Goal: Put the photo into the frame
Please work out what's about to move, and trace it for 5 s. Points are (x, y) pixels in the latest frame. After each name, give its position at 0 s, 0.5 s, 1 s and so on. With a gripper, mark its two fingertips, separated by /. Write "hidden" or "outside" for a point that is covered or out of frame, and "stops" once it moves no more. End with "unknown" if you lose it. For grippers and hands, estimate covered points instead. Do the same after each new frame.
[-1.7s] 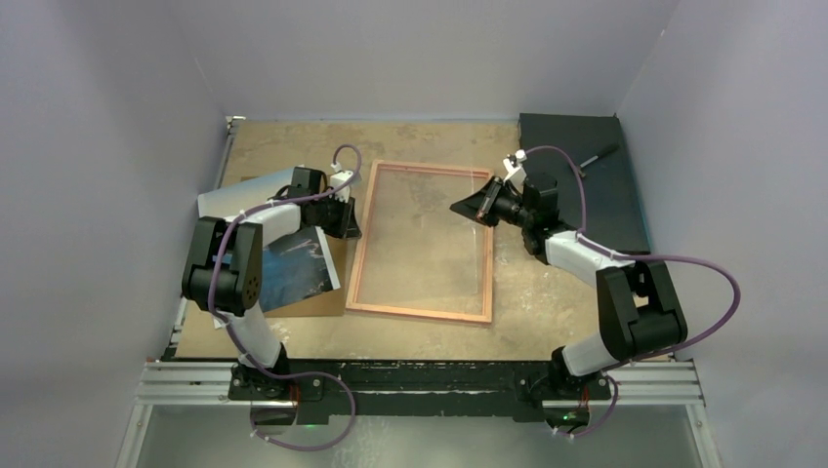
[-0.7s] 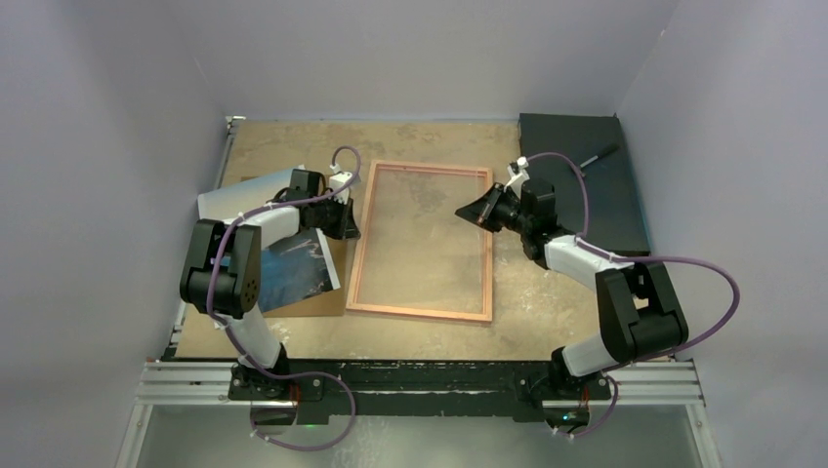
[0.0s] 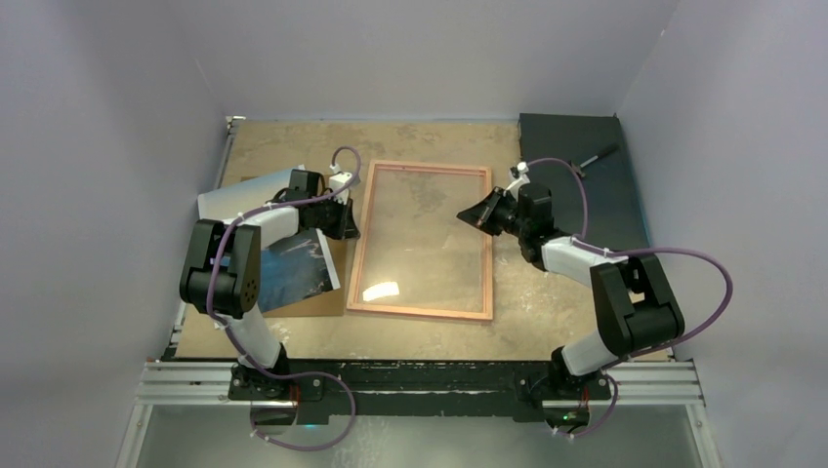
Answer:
robot's right gripper: (457, 215)/(458, 215) (453, 218)/(454, 219) (441, 220)/(466, 232) (443, 226)/(472, 236) (445, 232)/(475, 241) (438, 222)/(465, 229) (443, 212)/(469, 219) (455, 219)/(459, 220) (453, 220)/(453, 220) (449, 210)/(449, 210) (442, 214)/(442, 214)

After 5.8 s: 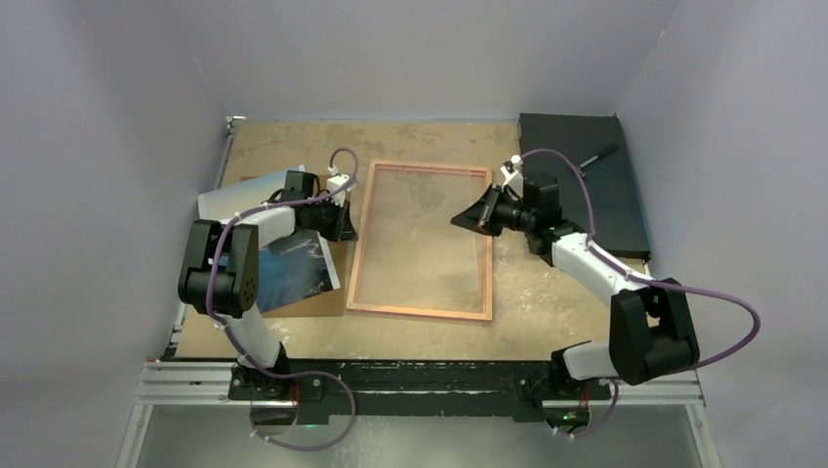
robot's right gripper: (453, 219)/(453, 219) (458, 228)/(458, 228) (462, 233)/(462, 233) (467, 232)/(467, 232) (464, 224)/(465, 224) (462, 219)/(462, 219) (460, 218)/(460, 218) (460, 221)/(460, 221) (461, 222)/(461, 222) stops

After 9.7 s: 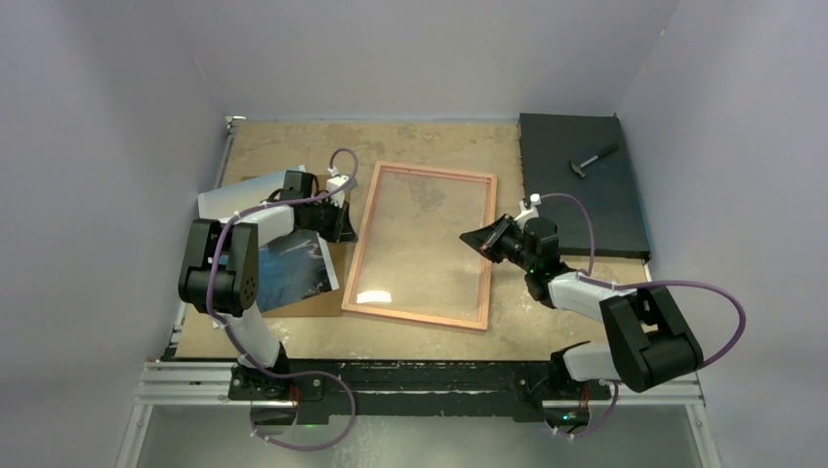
robot's right gripper: (460, 236)/(460, 236) (464, 244)/(464, 244) (460, 244)/(460, 244) (462, 242)/(462, 242) (461, 244)/(461, 244) (453, 238)/(453, 239) (444, 234)/(444, 234) (443, 228)/(443, 228) (442, 235)/(443, 235) (435, 244)/(450, 252) (434, 245)/(457, 253)

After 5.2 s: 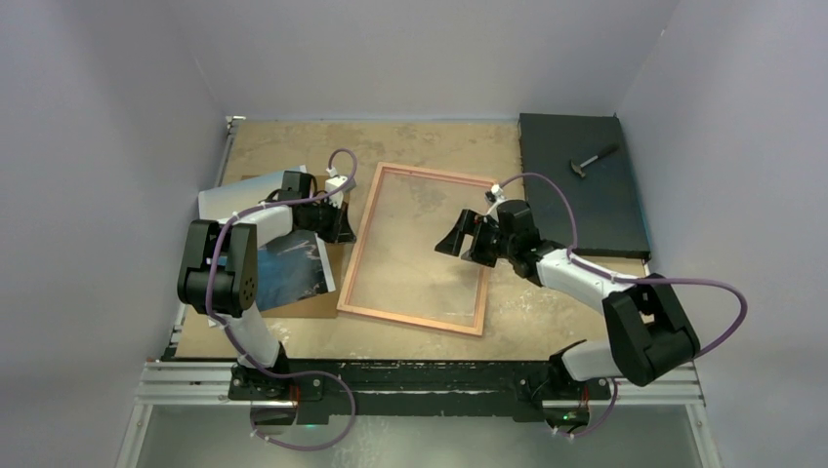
robot's left gripper: (354, 239)/(355, 240) (354, 239)/(355, 240) (354, 239)/(355, 240) (354, 239)/(355, 240) (354, 239)/(355, 240) (354, 239)/(355, 240) (354, 239)/(355, 240) (354, 239)/(355, 240) (352, 242)/(353, 242) (343, 253)/(344, 253) (355, 255)/(356, 256)
robot's right gripper: (436, 247)/(460, 255) (440, 246)/(468, 253) (445, 247)/(475, 253) (449, 246)/(481, 250) (451, 247)/(483, 251) (450, 242)/(483, 245) (450, 244)/(483, 247) (449, 244)/(481, 246) (461, 201)/(494, 207) (468, 216)/(499, 223) (462, 200)/(491, 209)

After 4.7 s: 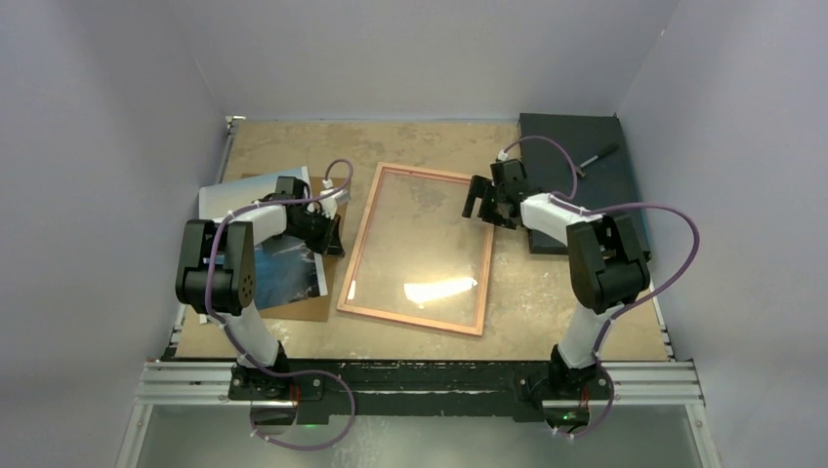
robot's left gripper: (344, 253)/(345, 253) (357, 256)/(358, 256) (284, 187)/(299, 195) (170, 230)/(208, 235) (196, 272)/(204, 273) (212, 272)/(214, 273) (219, 269)/(221, 270) (221, 254)/(227, 256) (198, 266)/(205, 267) (205, 267)/(209, 268) (212, 267)/(216, 267)
robot's right gripper: (465, 214)/(495, 222) (461, 194)/(491, 204) (419, 174)/(453, 179) (300, 257)/(333, 243) (306, 250)/(340, 241) (309, 259)/(342, 251) (313, 252)/(344, 246) (315, 255)/(347, 248) (309, 246)/(342, 239) (306, 243)/(337, 238) (302, 243)/(331, 242)

